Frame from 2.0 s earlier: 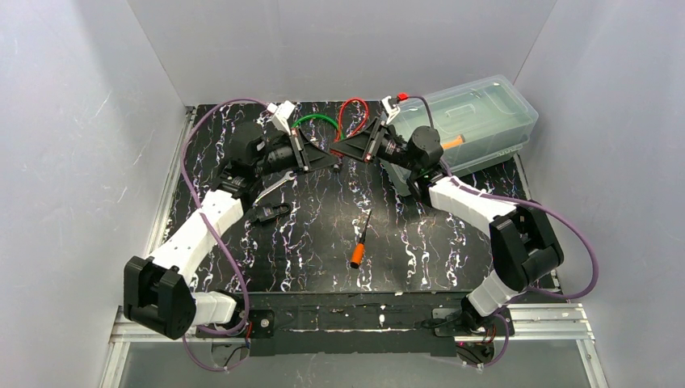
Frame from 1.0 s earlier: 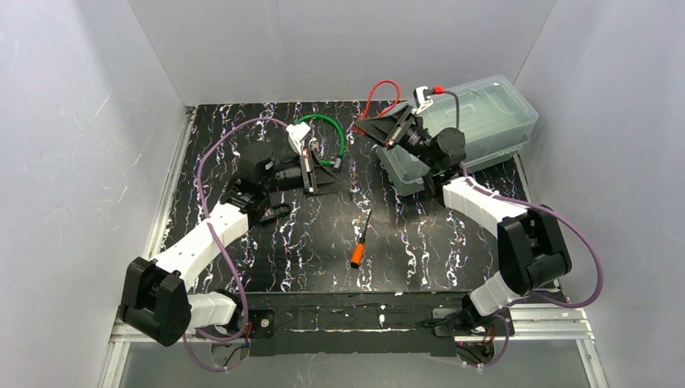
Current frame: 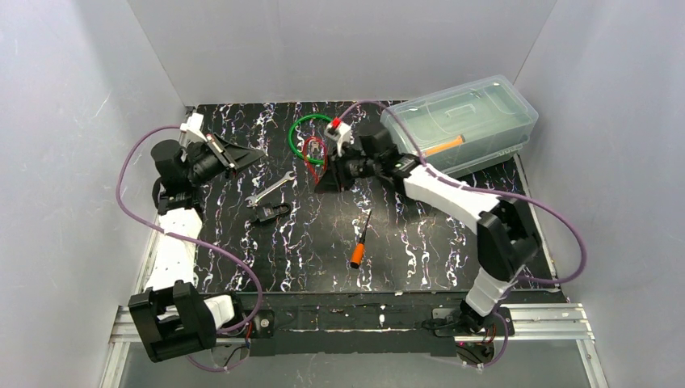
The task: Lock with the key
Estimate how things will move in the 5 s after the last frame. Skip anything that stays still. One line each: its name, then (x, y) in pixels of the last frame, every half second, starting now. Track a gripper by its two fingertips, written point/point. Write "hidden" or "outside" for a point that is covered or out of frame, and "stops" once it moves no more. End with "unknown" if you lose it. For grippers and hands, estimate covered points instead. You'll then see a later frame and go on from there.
red cable padlock: (315, 159) (316, 173) (317, 188) (318, 199) stops
robot's left gripper: (263, 153)/(263, 153) (254, 159)/(254, 159) (253, 163)/(253, 163) (255, 167)/(255, 167) (290, 183)/(290, 183) (310, 186)/(310, 186) (311, 191)/(311, 191) (292, 179)/(304, 199) (255, 203)/(268, 224) (260, 206)/(270, 224) (263, 211)/(270, 224)
robot's right gripper: (316, 188)/(319, 186) (316, 212)/(319, 209) (316, 215)/(324, 207) (325, 204)/(337, 193) (324, 187)/(338, 168) (354, 198)/(369, 177) (363, 189)/(379, 174) (364, 195)/(378, 179) (364, 199)/(377, 184) stops

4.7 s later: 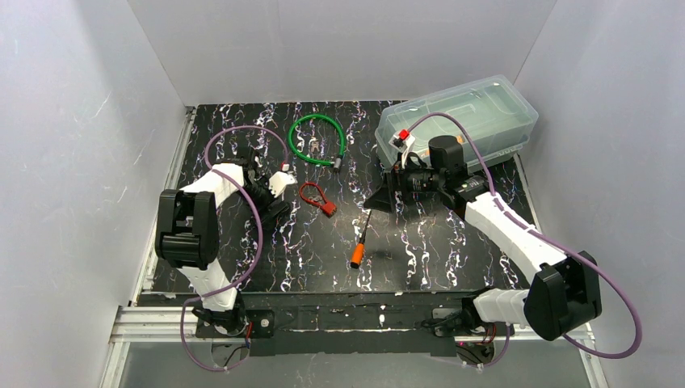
black padlock: (272, 213) (272, 213) (278, 205) (284, 196) (289, 194) (298, 197) (313, 209) (328, 225) (331, 235) (332, 227) (335, 204)
black-headed key: hidden hidden hidden hidden hidden hidden hidden (337, 249) (338, 257) (340, 249) (344, 234)
robot's left gripper: (262, 210)/(270, 227) (264, 213)/(272, 223) (270, 203)/(282, 211) (276, 203)/(289, 207) (279, 201)/(291, 204) (280, 204)/(297, 212) (281, 205)/(296, 223) (292, 205)/(300, 226) (322, 212)/(325, 231) (332, 220)/(332, 220) (327, 193)/(327, 193)
robot's right gripper: (364, 203)/(376, 188) (361, 196)/(374, 185) (336, 176)/(352, 175) (298, 189)/(315, 197) (282, 197)/(293, 205) (286, 200)/(291, 204) (305, 196)/(309, 196) (328, 232)/(327, 225) (332, 249)/(329, 242) (330, 244)/(327, 237) (328, 217)/(324, 200)

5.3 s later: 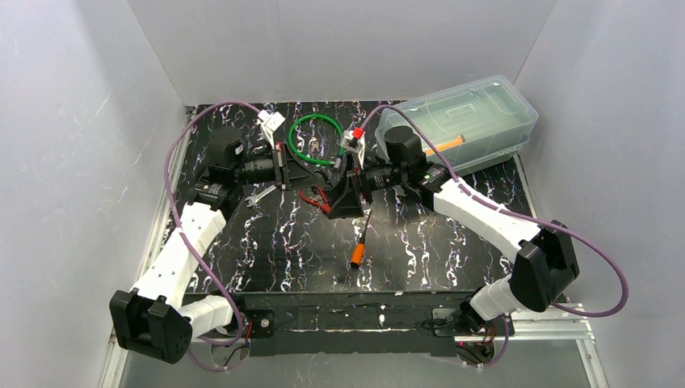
black padlock: (334, 193) (334, 189) (333, 188) (327, 199) (336, 205) (344, 212) (350, 217) (352, 219) (352, 223) (347, 231) (340, 238)
black-headed key: hidden hidden (341, 207) (345, 214) (355, 219) (364, 224) (373, 227) (376, 227) (377, 230) (373, 238) (366, 244)
robot's left gripper: (322, 180)/(322, 180) (321, 174)/(321, 174) (322, 172)/(322, 172) (314, 169)/(320, 177) (300, 180)/(310, 202) (297, 184)/(306, 208) (296, 191)/(304, 215) (310, 198)/(315, 220) (317, 207)/(321, 229) (315, 222)/(317, 243) (323, 221)/(326, 236)
robot's right gripper: (327, 215)/(329, 198) (327, 208)/(332, 190) (323, 198)/(326, 190) (328, 207)/(327, 200) (342, 215)/(341, 208) (349, 224)/(348, 217) (353, 227)/(352, 219) (356, 226)/(354, 218) (356, 231)/(355, 222) (353, 239)/(351, 233) (344, 253)/(341, 245)

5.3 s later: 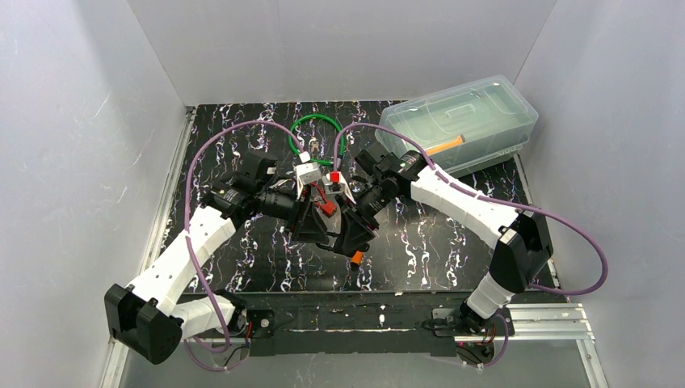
black padlock: (336, 243) (335, 242) (335, 241) (335, 234) (336, 219) (333, 207) (331, 194) stops
robot's left gripper: (327, 228)/(329, 238) (329, 237)/(329, 238) (329, 238)/(329, 238) (330, 232)/(330, 232) (328, 216)/(328, 216) (324, 199)/(324, 199) (321, 190)/(322, 190) (319, 186)/(319, 186) (318, 184)/(318, 183) (319, 184)/(319, 184) (308, 191)/(311, 193)
robot's right gripper: (343, 253)/(340, 245) (340, 250)/(338, 243) (339, 251)/(337, 244) (341, 246)/(337, 237) (345, 222)/(340, 205) (339, 209)/(334, 194) (336, 201)/(330, 189) (334, 192)/(330, 185) stops

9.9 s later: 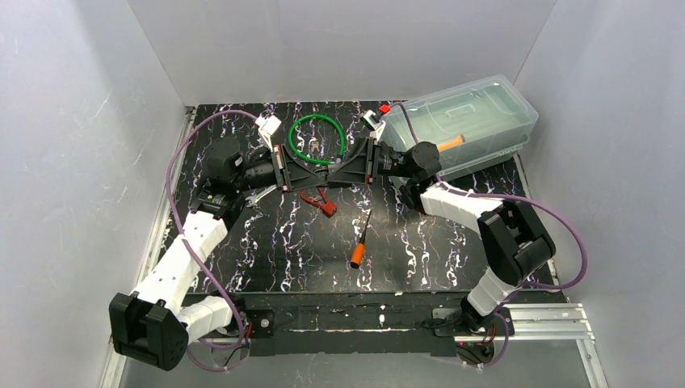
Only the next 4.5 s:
black padlock: (329, 178) (329, 180) (326, 182) (323, 190) (321, 202) (320, 210) (321, 210) (319, 215) (310, 226) (303, 236)
robot's left gripper: (326, 181)/(327, 181) (324, 183)/(324, 183) (318, 184)/(319, 184) (312, 189)/(312, 189) (309, 203)/(309, 203) (311, 210)/(312, 210) (312, 210)/(312, 211) (302, 190)/(303, 190) (289, 190)/(289, 191) (302, 240)/(302, 240)
robot's right gripper: (326, 179)/(323, 178) (329, 181)/(326, 180) (332, 184)/(329, 183) (343, 189)/(338, 183) (350, 205)/(347, 195) (343, 224)/(340, 217) (341, 222)/(341, 222) (353, 219)/(353, 218) (362, 217)/(362, 217) (365, 220)/(364, 220)

